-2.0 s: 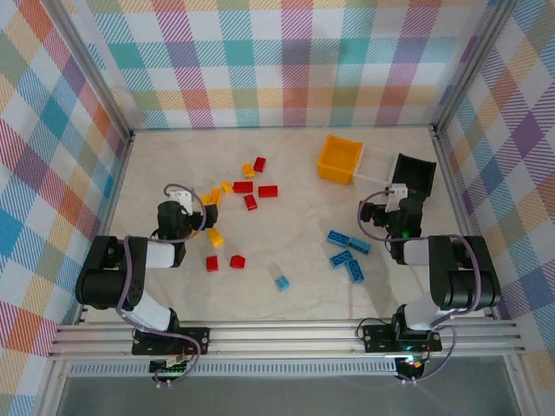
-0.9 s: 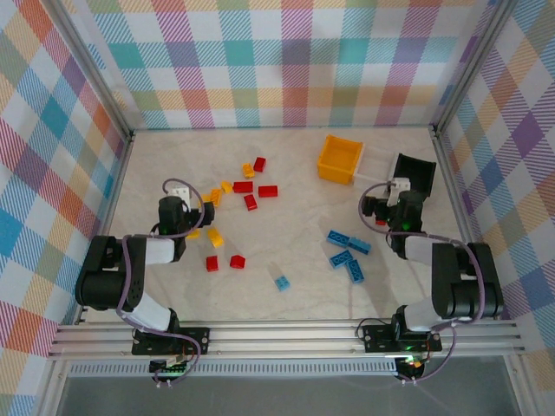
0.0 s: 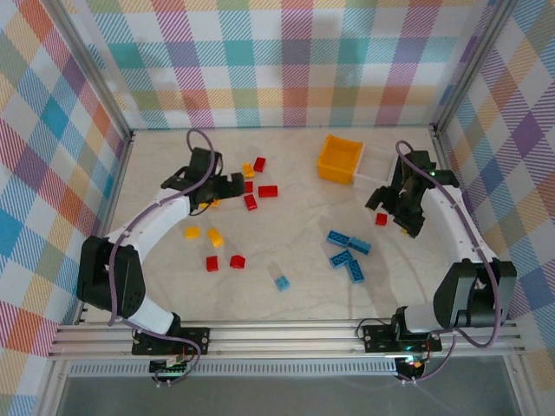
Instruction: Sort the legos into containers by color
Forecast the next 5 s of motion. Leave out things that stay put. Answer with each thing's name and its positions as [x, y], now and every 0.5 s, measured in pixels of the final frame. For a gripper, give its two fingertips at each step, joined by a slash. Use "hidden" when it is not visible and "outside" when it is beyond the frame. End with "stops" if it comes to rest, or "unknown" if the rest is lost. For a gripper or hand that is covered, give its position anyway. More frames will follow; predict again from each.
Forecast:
yellow bin: [340, 159] [340, 159] [340, 159] [338, 159] [325, 162] [306, 176] [295, 193] [293, 200] [303, 200] [332, 200] [350, 197]
white bin: [376, 168] [376, 168] [376, 168] [374, 168] [362, 166] [340, 165] [318, 169] [310, 170] [312, 169] [315, 171] [321, 175]
black bin: [413, 177] [413, 177] [413, 177] [411, 177] [400, 170] [373, 156] [341, 148] [327, 144] [320, 143] [297, 145] [294, 153]
long red brick: [268, 191] [268, 191] [268, 191] [268, 191] [268, 191] [265, 193] [259, 199] [256, 202] [256, 202] [259, 203] hidden
robot's left gripper: [208, 189]/[237, 184] [224, 219]/[250, 216] [224, 223]/[250, 219] [220, 226]/[246, 223] [218, 227]/[245, 224] [217, 229]/[244, 226] [215, 229]/[242, 225] [230, 213]/[255, 208] [269, 205]/[292, 202] [302, 216]/[325, 214] [321, 215]/[344, 212]
robot's right gripper: [372, 210]/[400, 228] [372, 226]/[392, 234] [367, 171]/[386, 185] [347, 164]/[362, 173] [345, 169]/[349, 170] [320, 179]/[324, 177] [311, 194]/[319, 180] [332, 161]/[358, 169] [324, 166]/[344, 183] [310, 145]/[328, 161] [327, 125]/[351, 138]

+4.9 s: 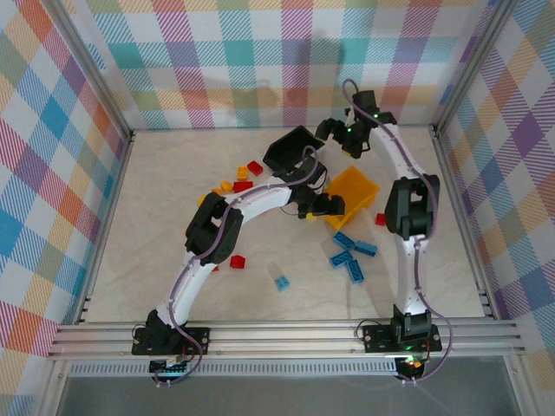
small red brick: [381, 219] [381, 219] [381, 219] [381, 219] [383, 219] [383, 203] [363, 184] [349, 200] hidden [352, 200] [352, 200]
robot's left gripper: [318, 216]/[341, 214] [326, 212]/[349, 209] [298, 216]/[323, 216] [259, 212]/[285, 209] [254, 212]/[280, 207] [247, 217]/[272, 212] [237, 222]/[263, 217] [231, 236]/[258, 233] [211, 238]/[240, 231] [198, 247]/[226, 236] [196, 251]/[224, 240]
robot's right gripper: [319, 137]/[342, 150] [377, 172]/[401, 192] [380, 228]/[399, 240] [376, 216]/[394, 225] [378, 215]/[390, 220] [381, 211]/[389, 215] [355, 177]/[363, 181] [346, 179]/[363, 187] [291, 265]/[313, 259] [278, 291]/[299, 279] [286, 285]/[295, 279]

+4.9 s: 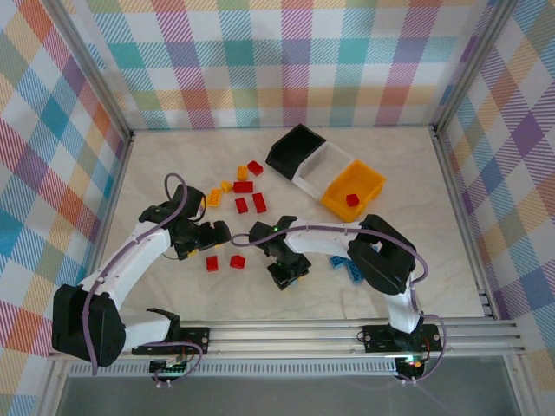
white bin: [323, 171] [323, 171] [323, 171] [323, 171] [323, 171] [321, 174] [317, 178] stops
black bin: [296, 153] [296, 153] [296, 153] [296, 153] [296, 153] [291, 157] [286, 162] [284, 167] stops
small blue brick: [291, 278] hidden hidden [314, 172] [314, 172] [311, 176] [308, 180] [306, 184] [306, 184] hidden hidden
small red brick: [238, 262] [238, 262] [238, 262] [238, 262] [238, 262] [239, 260] [241, 257] [283, 221] [334, 210] [352, 209] [350, 207]
robot's left gripper: [196, 251]/[224, 239] [198, 253]/[225, 242] [212, 262]/[239, 259] [219, 263]/[242, 262] [224, 262]/[244, 262] [236, 265]/[247, 266] [239, 260]/[248, 261] [280, 223]/[289, 223] [336, 202]/[347, 202] [337, 201]/[353, 200] [277, 209]/[299, 211]
robot's right gripper: [286, 286]/[296, 279] [290, 257]/[299, 254] [304, 168]/[312, 169] [311, 164]/[329, 168] [351, 183]/[374, 192] [359, 196]/[374, 204] [361, 203]/[367, 205] [358, 193]/[374, 200] [360, 186]/[375, 197] [369, 203]/[386, 215] [365, 254]/[382, 270]

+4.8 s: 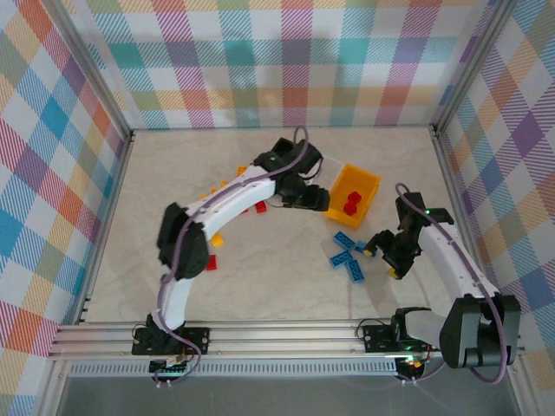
long blue brick: [366, 248] [368, 240] [370, 233] [370, 230] [370, 230] hidden [377, 227] [346, 197] [321, 182] [314, 190] [313, 192]
robot's left gripper: [302, 205]/[322, 207] [252, 219]/[274, 220] [242, 220]/[264, 220] [241, 222]/[263, 222] [236, 230]/[257, 227] [233, 228]/[254, 224] [230, 226]/[250, 222] [220, 221]/[241, 217] [197, 241]/[219, 235] [195, 262]/[215, 255] [201, 268]/[218, 262]
robot's right gripper: [369, 254]/[387, 271] [359, 243]/[376, 259] [365, 233]/[381, 246] [374, 221]/[390, 236] [362, 228]/[380, 221] [362, 234]/[375, 224] [372, 230]/[377, 226] [339, 188]/[345, 186] [307, 164]/[313, 163] [303, 165]/[318, 164] [331, 213]/[350, 211]

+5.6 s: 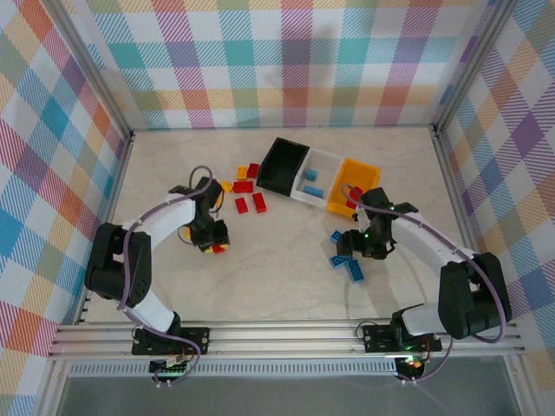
small blue brick: [310, 175] [310, 175] [310, 175] hidden hidden [311, 175] [311, 175] [311, 175] [315, 172] [320, 168] [320, 168]
small red brick: [218, 247] [267, 193] [311, 171] hidden hidden hidden hidden hidden [361, 198] [361, 198] hidden
long blue brick: [341, 239] [341, 239] [341, 239] [341, 239] [341, 239] [341, 239] [340, 238] [325, 202] [316, 178] stops
yellow brick: hidden [215, 237] [215, 237] hidden hidden [215, 237] [215, 237] [215, 237] [215, 237] [215, 237] [222, 221]
robot's left gripper: [216, 249]/[224, 247] [266, 195]/[273, 193] [310, 172]/[317, 170] [343, 184]/[354, 177] [335, 182]/[350, 174] [299, 179]/[317, 170] [268, 190]/[286, 181] [224, 214]/[244, 208] [197, 236]/[219, 230] [203, 239]/[222, 234] [207, 241]/[217, 238]
robot's right gripper: [341, 254]/[362, 256] [333, 240]/[353, 234] [329, 237]/[343, 229] [329, 241]/[345, 232] [329, 242]/[342, 233] [330, 244]/[343, 234] [334, 241]/[340, 237] [315, 188]/[321, 185] [307, 173]/[320, 170] [330, 208]/[345, 202] [328, 237]/[355, 236]

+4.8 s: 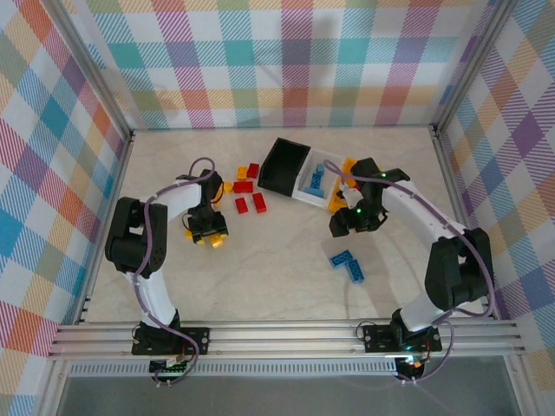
long blue brick: [341, 258] [341, 258] [341, 258] [341, 258] [341, 258] [335, 242] [329, 225] [329, 203] [328, 180] stops
long blue brick: [355, 271] hidden hidden [355, 271] [378, 265] stops
yellow brick: [215, 237] [232, 195] [250, 153] [285, 155] [285, 175] stops
robot's left gripper: [205, 241]/[221, 237] [212, 235]/[220, 233] [249, 153]/[257, 150] [282, 154]/[289, 152] [278, 158]/[293, 152] [248, 168]/[266, 163] [188, 209]/[208, 199] [174, 229]/[196, 219] [178, 236]/[199, 228] [182, 239]/[201, 232] [183, 238]/[195, 234]
robot's right gripper: [335, 235]/[353, 231] [323, 246]/[354, 251] [323, 267]/[352, 284] [317, 257]/[341, 274] [325, 251]/[345, 267] [332, 252]/[340, 258] [318, 205]/[326, 210] [315, 172]/[324, 177] [321, 168]/[337, 177] [335, 190]/[355, 199] [366, 239]/[393, 259]

